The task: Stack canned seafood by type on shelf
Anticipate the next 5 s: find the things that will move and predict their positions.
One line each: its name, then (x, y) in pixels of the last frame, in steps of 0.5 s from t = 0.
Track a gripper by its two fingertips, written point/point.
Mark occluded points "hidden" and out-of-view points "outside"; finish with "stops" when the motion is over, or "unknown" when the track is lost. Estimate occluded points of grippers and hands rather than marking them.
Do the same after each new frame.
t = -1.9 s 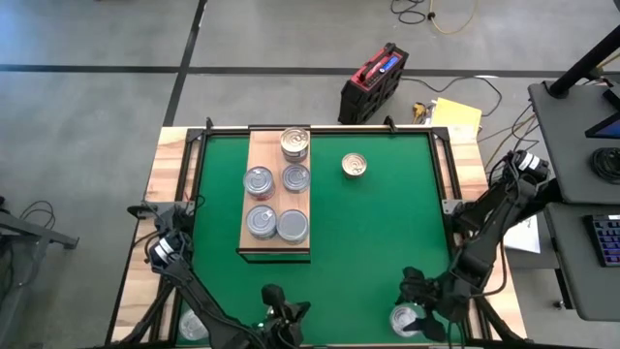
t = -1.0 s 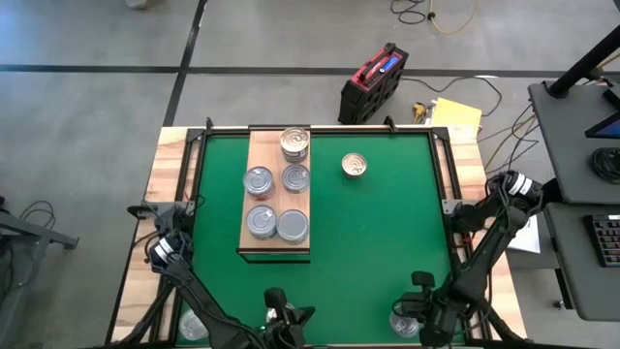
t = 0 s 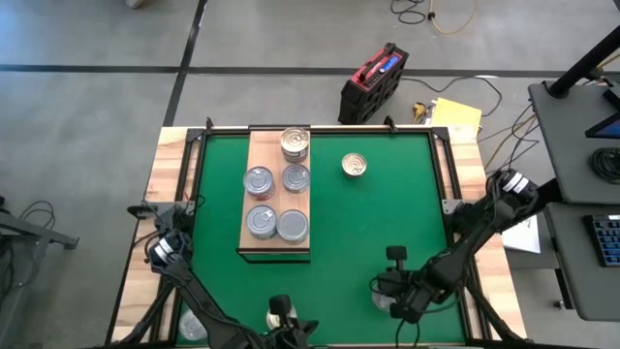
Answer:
robot's left gripper: (317, 322)/(317, 322) (324, 329)/(324, 329) (349, 325)/(349, 325) (360, 327)/(360, 327) (363, 333)/(363, 333) (361, 340)/(361, 340) (367, 332)/(367, 332) (373, 317)/(373, 318) (373, 311)/(375, 321) (374, 316)/(374, 317) (385, 317)/(385, 317)
robot's right gripper: (380, 281)/(380, 281) (397, 273)/(397, 273) (410, 282)/(410, 282) (410, 298)/(410, 298) (405, 287)/(406, 286) (404, 287)/(404, 287) (406, 290)/(407, 286) (404, 294)/(408, 281) (403, 297)/(409, 280) (402, 295)/(407, 277) (402, 291)/(407, 273)

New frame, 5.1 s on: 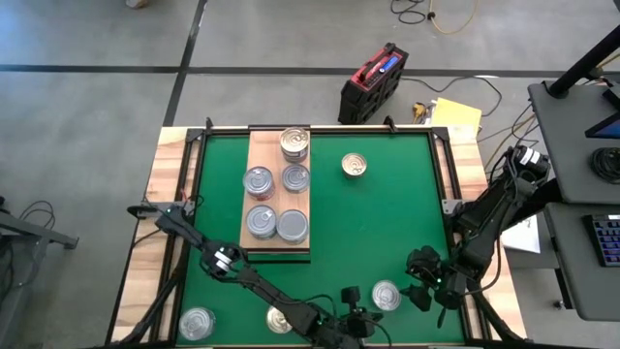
robot's left gripper: (383, 315)/(383, 315) (380, 318)/(380, 318) (374, 319)/(374, 319) (369, 328)/(369, 328) (365, 341)/(365, 341) (361, 338)/(361, 338) (363, 333)/(363, 333) (373, 317)/(373, 317) (371, 328)/(371, 328) stops
robot's right gripper: (401, 293)/(407, 274) (401, 294)/(406, 275) (402, 296)/(407, 277) (398, 293)/(400, 274) (398, 301)/(395, 290) (400, 301)/(400, 301) (401, 295)/(401, 295) (415, 283)/(415, 283) (412, 286)/(412, 285) (404, 289)/(405, 279) (402, 292)/(403, 275)

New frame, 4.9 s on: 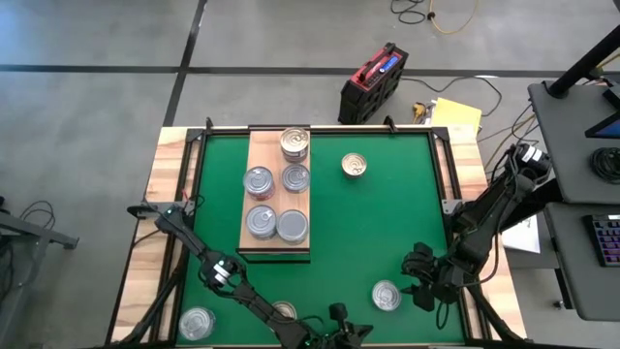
robot's left gripper: (373, 326)/(373, 326) (378, 324)/(378, 324) (383, 314)/(383, 314) (384, 307)/(384, 307) (382, 304)/(382, 304) (376, 313)/(376, 313) (375, 338)/(375, 338) (346, 339)/(346, 339) (326, 324)/(326, 324) (321, 315)/(321, 315) (322, 311)/(322, 311)
robot's right gripper: (402, 291)/(403, 275) (402, 293)/(402, 274) (398, 289)/(399, 270) (396, 286)/(396, 268) (397, 286)/(398, 269) (397, 287)/(398, 269) (390, 286)/(388, 268) (386, 280)/(384, 266) (391, 286)/(389, 272) (392, 288)/(390, 273) (391, 286)/(390, 278)

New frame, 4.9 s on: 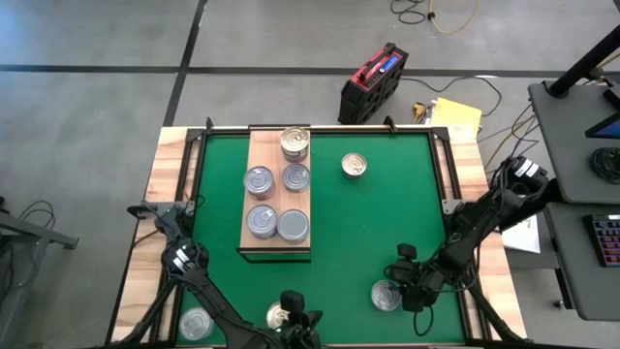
robot's left gripper: (321, 312)/(321, 312) (322, 311)/(322, 311) (322, 311)/(322, 311) (322, 311)/(322, 311) (322, 311)/(322, 311) (311, 319)/(311, 319) (301, 306)/(301, 306) outside (336, 311)/(336, 311) (343, 310)/(343, 310) (303, 293)/(303, 293)
robot's right gripper: (391, 287)/(390, 277) (390, 281)/(390, 281) (388, 275)/(388, 275) (402, 289)/(402, 289) (402, 294)/(402, 294) (405, 296)/(405, 296) (401, 292)/(401, 292) (399, 291)/(399, 291) (396, 288)/(396, 288) (389, 290)/(389, 290) (391, 297)/(391, 297)

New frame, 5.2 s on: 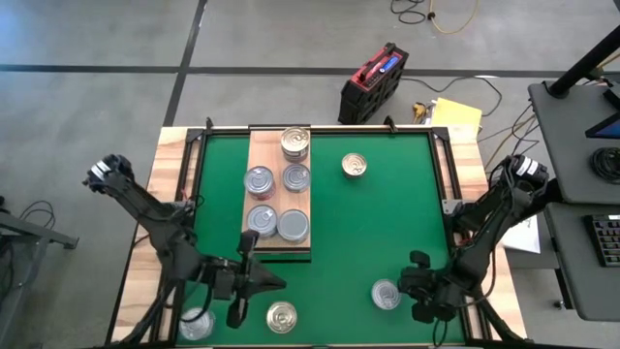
blue-labelled silver can: (386, 294) (386, 294) (386, 294) (386, 294) (389, 292) (390, 290) (390, 287) (390, 286) (391, 285) (396, 280) (399, 277)
robot's left gripper: (287, 285)/(287, 285) (285, 265)/(285, 265) stops
robot's right gripper: (400, 292)/(400, 292) (398, 291)/(398, 291) (399, 292)/(399, 292) (396, 291)/(396, 291) (400, 289)/(400, 289) (401, 286)/(401, 286) (401, 283)/(401, 282) (402, 280)/(402, 280) (403, 278)/(403, 278) stops

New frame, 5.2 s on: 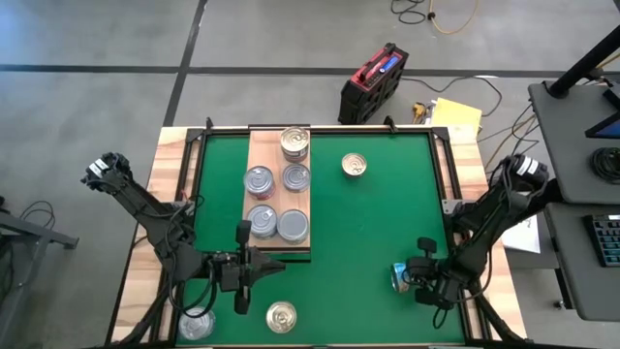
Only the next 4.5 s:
blue-labelled silver can: (399, 277) (400, 277) (400, 277) (400, 277) (400, 277) (400, 277) hidden hidden (356, 214) (342, 172)
robot's left gripper: (286, 266)/(286, 266) (286, 266)/(286, 266) (286, 264)/(286, 264) (285, 254)/(285, 254) (284, 253)/(284, 253) (284, 253)/(284, 253) (284, 253)/(284, 253) (285, 254)/(285, 254) (284, 247)/(284, 247) (277, 244)/(277, 244)
robot's right gripper: (408, 272)/(408, 272) (423, 262)/(423, 261) (419, 281)/(419, 281) (409, 287)/(415, 284) (397, 281)/(416, 273) (397, 281)/(416, 273) (395, 282)/(410, 274) (398, 281)/(404, 275) (371, 238)/(370, 229) (352, 179)/(350, 171)

